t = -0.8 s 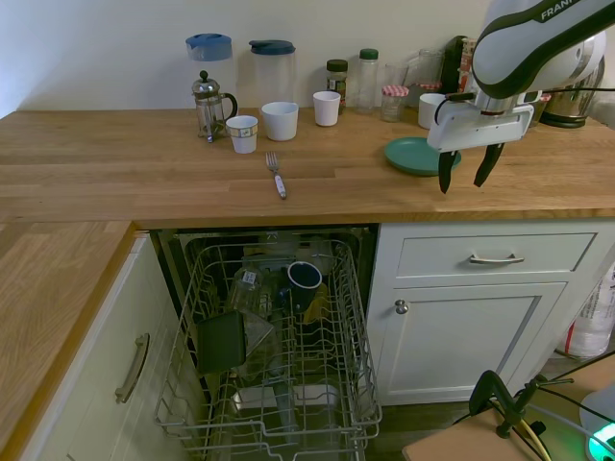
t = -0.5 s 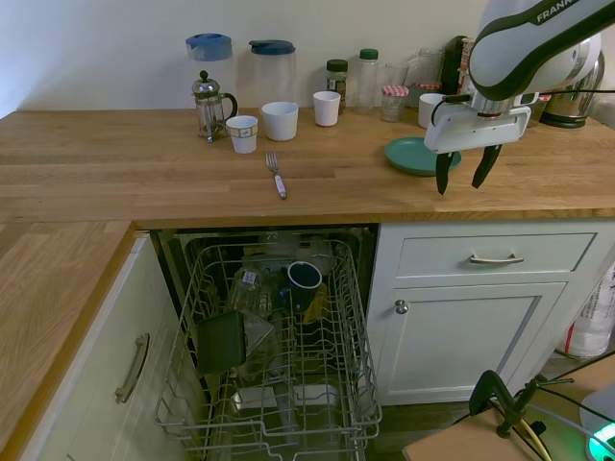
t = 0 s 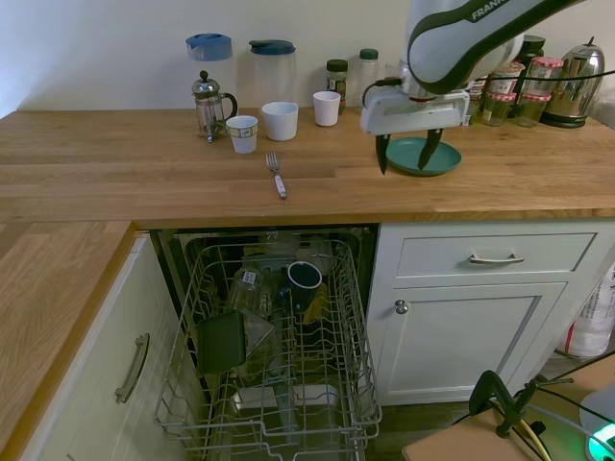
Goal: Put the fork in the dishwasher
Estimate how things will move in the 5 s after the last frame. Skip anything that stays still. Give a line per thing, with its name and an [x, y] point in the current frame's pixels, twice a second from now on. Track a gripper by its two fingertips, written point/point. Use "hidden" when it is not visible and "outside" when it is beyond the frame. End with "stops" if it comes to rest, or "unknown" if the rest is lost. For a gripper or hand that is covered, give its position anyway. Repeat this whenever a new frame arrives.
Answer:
fork with white handle: [277, 176] [277, 176] [277, 176] [277, 176] [277, 176] [277, 176] [277, 176] [280, 175] [281, 173] [285, 165] [295, 180]
robot gripper: [383, 174]/[420, 170] [314, 162]/[351, 161] [287, 166]/[323, 165] [263, 171]/[298, 169] [261, 174]/[293, 172] [265, 176]/[292, 174] [271, 177]/[289, 175] [277, 175]/[283, 175] [278, 173]/[283, 173] [283, 166]/[287, 166] [293, 177]/[298, 177]

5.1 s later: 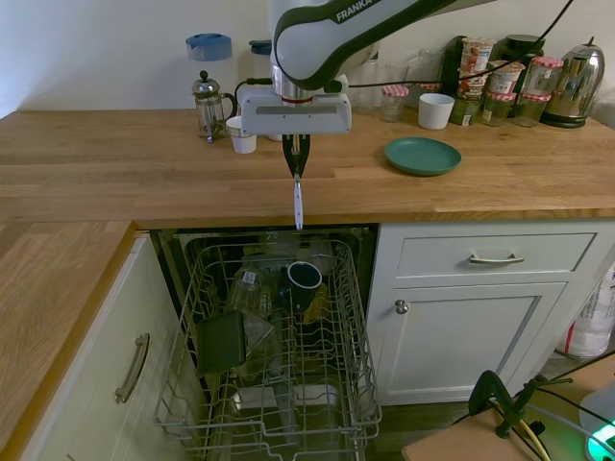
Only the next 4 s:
fork with white handle: [297, 182] [311, 240] [319, 295] [315, 318] [320, 351] [324, 370] [321, 364] [314, 372] [307, 380]
robot gripper: [294, 179]/[300, 179] [308, 234]/[314, 234] [316, 285]/[322, 285] [312, 307]/[317, 307] [317, 339]/[323, 339] [321, 358]/[327, 358] [317, 353]/[324, 353] [305, 346]/[327, 345] [292, 338]/[330, 337]

